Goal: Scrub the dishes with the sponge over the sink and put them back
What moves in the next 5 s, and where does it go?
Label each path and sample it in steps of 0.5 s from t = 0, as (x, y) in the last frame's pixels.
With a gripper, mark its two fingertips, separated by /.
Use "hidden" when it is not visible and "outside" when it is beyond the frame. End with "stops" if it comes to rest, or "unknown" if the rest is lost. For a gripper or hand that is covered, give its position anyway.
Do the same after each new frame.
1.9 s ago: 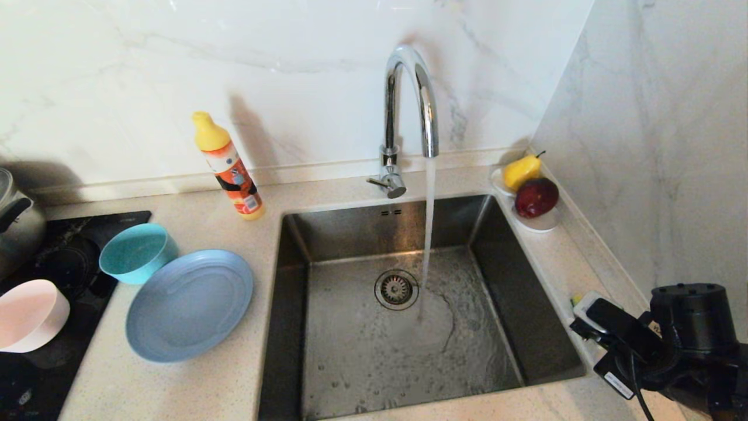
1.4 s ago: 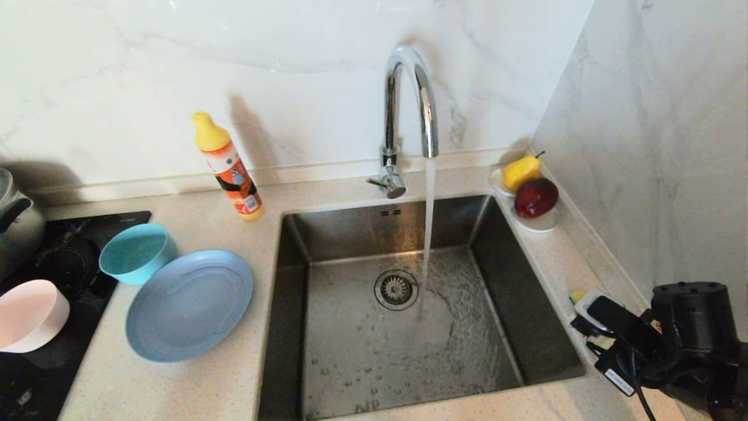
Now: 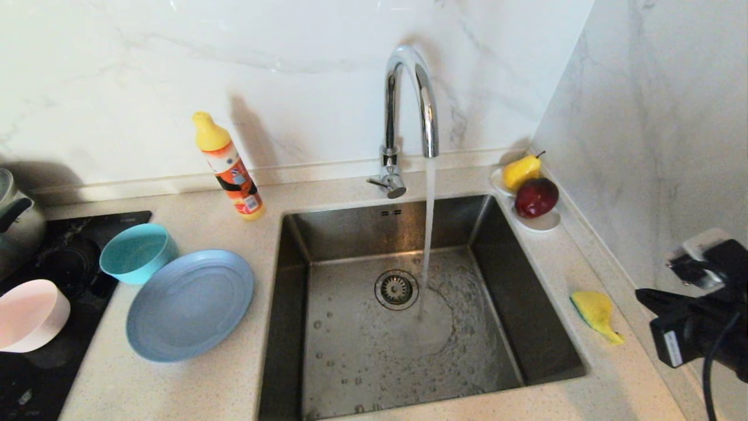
robot's left gripper: outside outside outside outside outside outside outside outside (146, 215)/(146, 215) (333, 217)/(333, 217) (380, 232)/(380, 232)
robot's right gripper: (643, 295)/(644, 294) outside outside outside stops

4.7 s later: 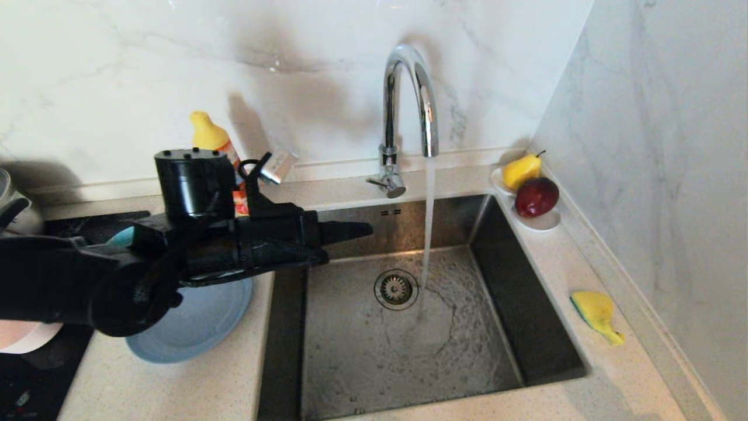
robot's left gripper: (366, 227)/(367, 227) (384, 237)/(384, 237) (384, 209)/(384, 209) (383, 193)/(383, 193) (381, 189)/(381, 189) (370, 180)/(370, 180) (362, 170)/(363, 169) (320, 160)/(320, 159) (217, 152)/(217, 152) outside outside

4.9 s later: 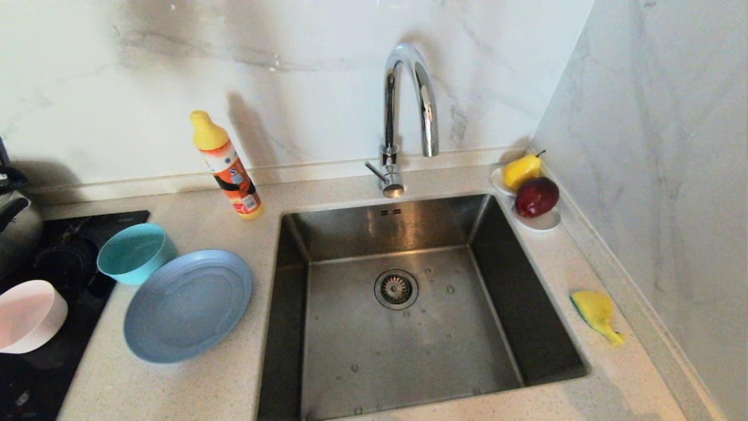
pink bowl: (27, 316) (27, 316) (27, 316) (27, 316) (27, 316) (27, 316) (27, 316) (24, 319) (15, 321) (22, 314) (61, 304)
robot's left gripper: outside (19, 241)/(20, 241) (32, 268)/(33, 268) (26, 275)/(27, 275) (16, 297)/(44, 282) (17, 311)/(67, 279) (26, 319)/(82, 283) (37, 319)/(73, 294) (49, 300)/(51, 299) (25, 279)/(25, 279) (85, 265)/(86, 265)

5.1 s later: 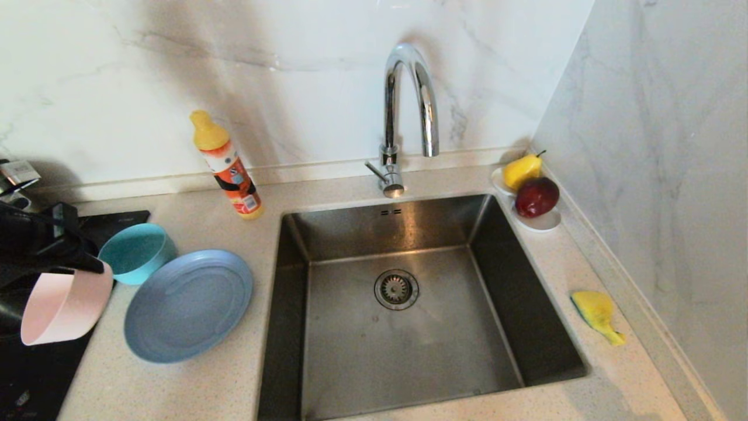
pink bowl: (67, 303) (137, 306) (162, 298) (174, 289) stops
teal bowl: (138, 254) (138, 254) (138, 254) (138, 254) (138, 254) (138, 254) (138, 254) (138, 254) (137, 254) (137, 254) (127, 241)
robot's left gripper: (98, 271)/(99, 270) (174, 283)/(175, 283) (192, 273)/(193, 273) (180, 273)/(208, 262) (119, 238)/(171, 212) (80, 239)/(112, 220) (74, 260)/(87, 251) (66, 279)/(108, 250) (75, 294)/(125, 259) (89, 286)/(118, 266) (100, 264)/(101, 263)

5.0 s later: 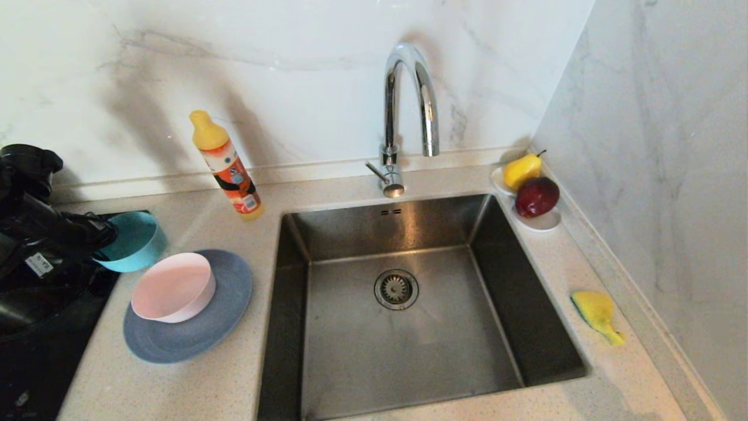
teal bowl: (127, 241) (112, 218) (118, 256) (130, 295) (136, 295) (139, 295) (141, 282) (151, 281) (161, 285) stops
robot's left gripper: (100, 264)/(101, 263) (84, 242)/(85, 241) (87, 286)/(89, 285) (99, 320)/(100, 319) (105, 318)/(107, 318) (110, 323)/(111, 322) (112, 305)/(114, 304) (115, 306)/(129, 297) (98, 290)/(138, 264) (120, 175)/(121, 175) (143, 177)/(144, 177)

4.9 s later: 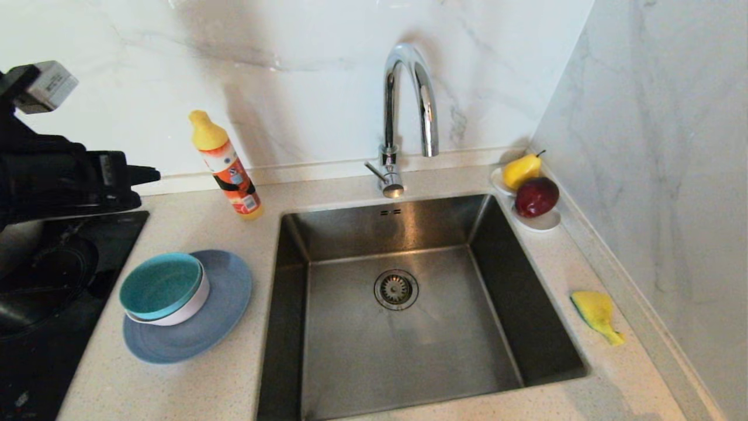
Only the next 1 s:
robot's left gripper: (153, 174)/(154, 174) outside outside

